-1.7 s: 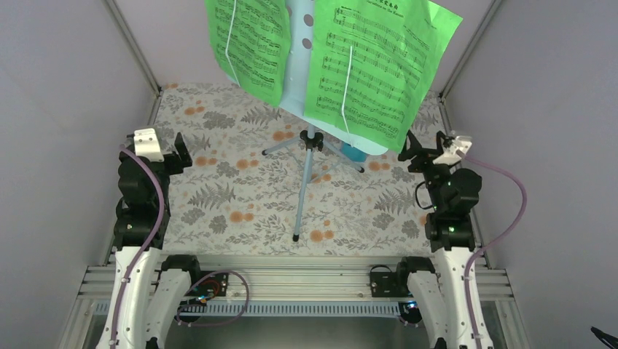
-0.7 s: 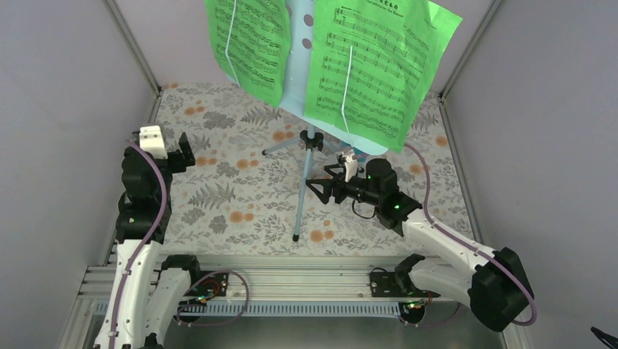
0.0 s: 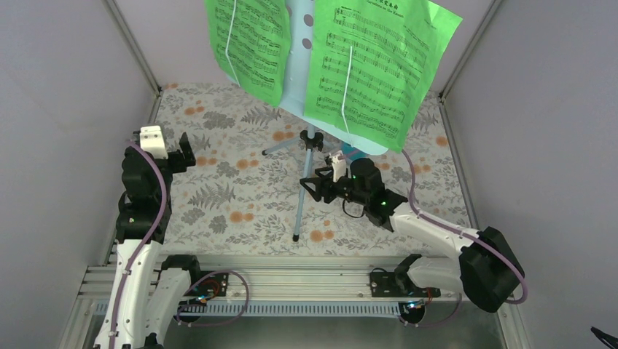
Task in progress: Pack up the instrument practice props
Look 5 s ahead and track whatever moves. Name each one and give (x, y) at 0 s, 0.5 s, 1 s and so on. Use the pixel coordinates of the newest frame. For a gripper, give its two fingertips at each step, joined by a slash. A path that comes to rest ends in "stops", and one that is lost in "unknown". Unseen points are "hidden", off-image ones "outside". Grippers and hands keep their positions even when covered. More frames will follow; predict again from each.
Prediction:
light blue music stand with green sheet music: (327, 73) (322, 71) (305, 65) (262, 59) (207, 53) (182, 50) stops
robot's right gripper: (301, 181)/(315, 172) (296, 173)/(300, 171) (286, 164)/(289, 163) (258, 152)/(260, 151) (221, 145)/(223, 144) (207, 142)/(209, 141) (216, 165)/(229, 151) (269, 163)/(292, 142) (344, 127)/(375, 131) (350, 117)/(378, 123) (351, 120)/(371, 124)

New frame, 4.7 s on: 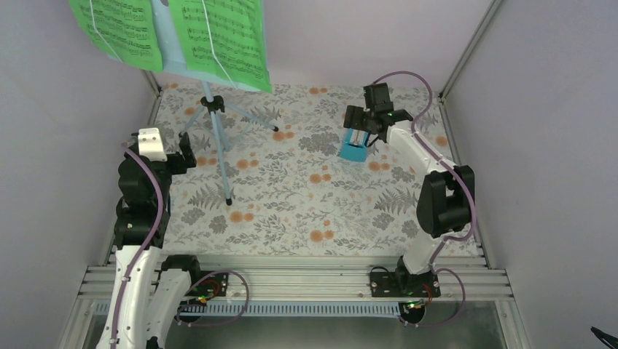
blue metronome: (355, 136) (355, 136) (359, 146) (335, 162) (316, 178) (304, 188) (304, 188) (304, 188) (300, 189) (293, 191) (293, 191)
robot's right gripper: (349, 117)/(375, 122) (354, 120)/(369, 122) (357, 129)/(374, 131) (309, 159)/(326, 157) (304, 168)/(321, 167) (292, 173)/(318, 170) (320, 128)/(350, 128) (329, 187)/(347, 191) (317, 198)/(327, 199) (299, 202)/(309, 201) (304, 185)/(323, 167)

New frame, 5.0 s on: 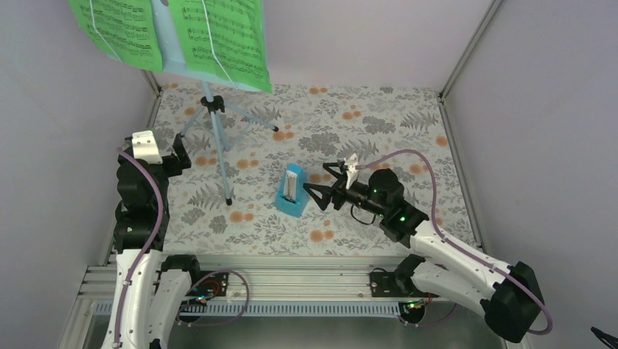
robot's right gripper: (304, 186)/(323, 166) (289, 193)/(303, 166) (283, 187)/(298, 161) (286, 181)/(300, 160) (291, 183)/(304, 164) (293, 182)/(304, 166) (293, 181)/(304, 166) (294, 179)/(305, 166) (292, 180)/(307, 163) (295, 183)/(314, 161) (298, 186)/(317, 167)

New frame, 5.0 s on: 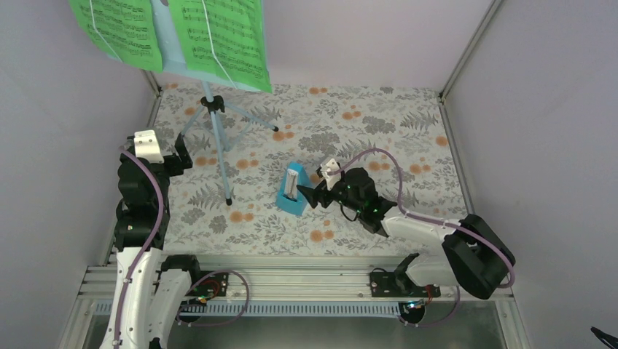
light blue music stand with green sheet music: (186, 50) (186, 50) (186, 50) (186, 50) (186, 50) (186, 50) (186, 50) (188, 50) (194, 50) (242, 51) (284, 50)
robot's left gripper: (141, 142)/(180, 136) (141, 142)/(180, 136) (141, 141)/(180, 136) (143, 141)/(182, 136) (174, 134)/(209, 140) (186, 137)/(214, 135) (196, 137)/(216, 134) (214, 138)/(227, 140) (224, 137)/(227, 138) (247, 135)/(249, 136) (287, 124)/(289, 125)
robot's right gripper: (298, 186)/(317, 167) (295, 181)/(315, 162) (292, 178)/(313, 160) (296, 180)/(318, 160) (324, 186)/(347, 172) (311, 170)/(333, 153) (287, 173)/(302, 150) (284, 172)/(294, 156) (293, 168)/(300, 158) (307, 170)/(320, 159) (309, 175)/(323, 162)

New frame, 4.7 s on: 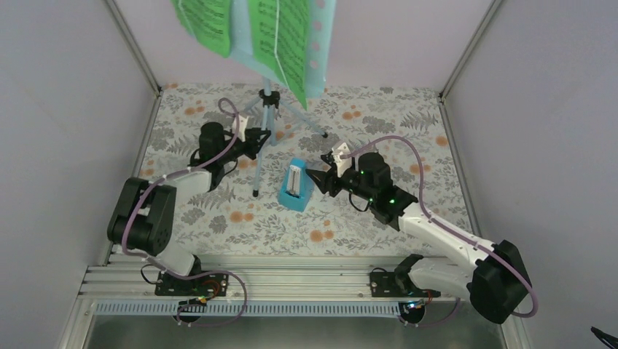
light blue music stand with green sheet music: (268, 51) (291, 49) (305, 48) stops
robot's left gripper: (268, 131)/(270, 132) (293, 121)/(296, 123) (287, 122)/(298, 132) (248, 104)/(272, 115) (210, 116)/(231, 108) (211, 97)/(225, 89) (222, 101)/(234, 93) (232, 98)/(241, 90) (240, 97)/(246, 90) stops
robot's right gripper: (306, 171)/(320, 158) (311, 177)/(325, 164) (312, 177)/(328, 164) (316, 177)/(336, 161) (323, 167)/(347, 155) (328, 167)/(353, 156) (328, 168)/(353, 158) (329, 169)/(353, 159) stops

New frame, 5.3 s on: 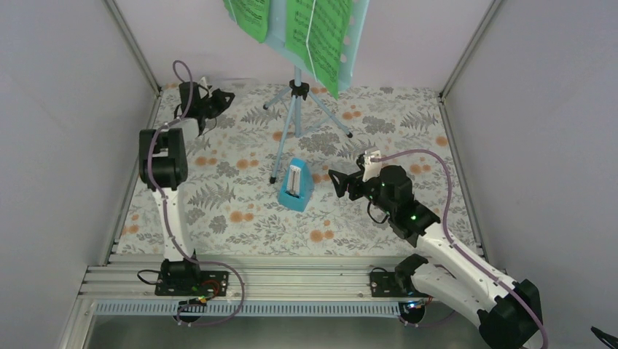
clear plastic metronome cover: (237, 88) (228, 113) (264, 143) (302, 163) (312, 163) (312, 163) (313, 164) (315, 165) (315, 165) (319, 161) (329, 162)
robot's left gripper: (234, 96)/(234, 95) (221, 118)/(221, 118) (257, 148)/(258, 149) (298, 172)/(299, 173) (304, 171)/(305, 172) (303, 172)/(304, 173) (304, 174)/(305, 175) (306, 175)/(307, 176) (307, 174)/(309, 176) (294, 168)/(316, 189) (261, 165)/(286, 178)
robot's right gripper: (330, 171)/(357, 162) (333, 162)/(360, 155) (324, 148)/(341, 154) (320, 146)/(323, 159) (320, 154)/(322, 173) (324, 150)/(324, 170) (321, 139)/(321, 156) (318, 142)/(319, 156) (319, 143)/(320, 155) (328, 140)/(329, 149) (342, 145)/(349, 151)

